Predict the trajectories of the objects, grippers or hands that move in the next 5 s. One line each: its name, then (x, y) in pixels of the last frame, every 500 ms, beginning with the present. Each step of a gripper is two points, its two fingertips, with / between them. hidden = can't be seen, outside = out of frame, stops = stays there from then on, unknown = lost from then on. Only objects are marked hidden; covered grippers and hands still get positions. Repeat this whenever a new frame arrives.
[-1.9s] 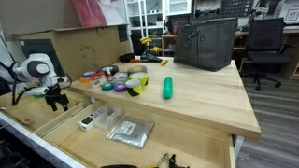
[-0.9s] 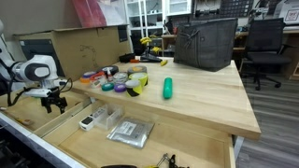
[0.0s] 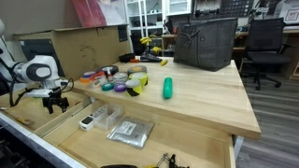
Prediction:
gripper: (65, 114)/(53, 113) (65, 115)/(53, 114) (65, 115)/(53, 115) (63, 116)/(51, 116) (62, 117)/(50, 117) (60, 115)/(48, 115) (59, 116)/(47, 115) (63, 114)/(50, 113) (66, 113)/(52, 112) (65, 114)/(52, 114) (63, 114)/(50, 115)

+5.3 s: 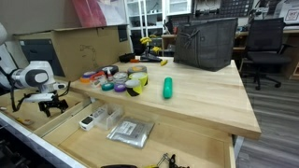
gripper: (64, 115)/(50, 116) (59, 118)/(53, 118) (55, 120)/(55, 120) (55, 120)/(55, 120) (53, 119)/(53, 119) (42, 115)/(42, 115) (47, 111)/(40, 112) (55, 107)/(42, 107) (58, 109)/(45, 108) (58, 113)/(46, 111) (55, 114)/(43, 112)

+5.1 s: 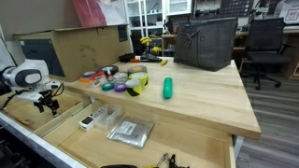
gripper: (55, 114)/(43, 112) (56, 115)/(44, 112) (57, 114)/(46, 112) (57, 113)/(46, 111) (58, 114)/(46, 112) (58, 114)/(47, 112) (58, 114)/(46, 112) (54, 114)/(42, 112) (50, 116)/(39, 112) (50, 115)/(40, 111) (50, 106)/(39, 103)

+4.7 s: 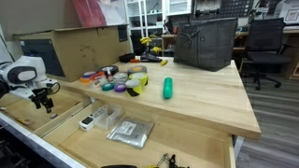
gripper: (50, 112)/(40, 108) (50, 104)/(39, 102) (49, 104)/(38, 102) (49, 104)/(38, 102) (49, 104)/(38, 102) (49, 105)/(38, 102) (51, 103)/(40, 101) (54, 104)/(44, 102) (52, 109)/(44, 107) (52, 112)/(43, 110) (53, 113)/(45, 112)

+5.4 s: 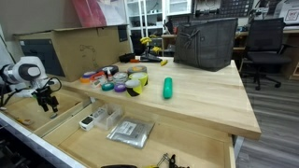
gripper: (56, 112)/(47, 111) (58, 111)/(49, 110) (58, 109)/(49, 108) (55, 110)/(46, 108) (52, 112)/(44, 110) (50, 113)/(42, 111) (50, 115)/(43, 112) (52, 115)/(45, 113) (54, 114)/(46, 112) stops

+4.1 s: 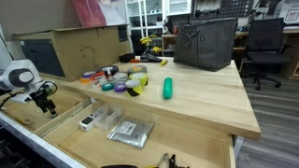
small blue tape roll: (54, 116) (54, 116) (54, 116) (54, 116) (53, 115) (53, 115) (49, 113) (42, 111) (35, 109) (44, 112) (62, 112)
gripper: (54, 114)/(46, 112) (55, 112)/(47, 110) (54, 113)/(45, 111) (54, 115)/(45, 113) (54, 116)/(46, 114) (53, 115)/(50, 114) (53, 115)/(52, 114) (52, 110)/(51, 110) (37, 110)/(35, 109) (48, 112)/(47, 110) (64, 114)/(64, 112)

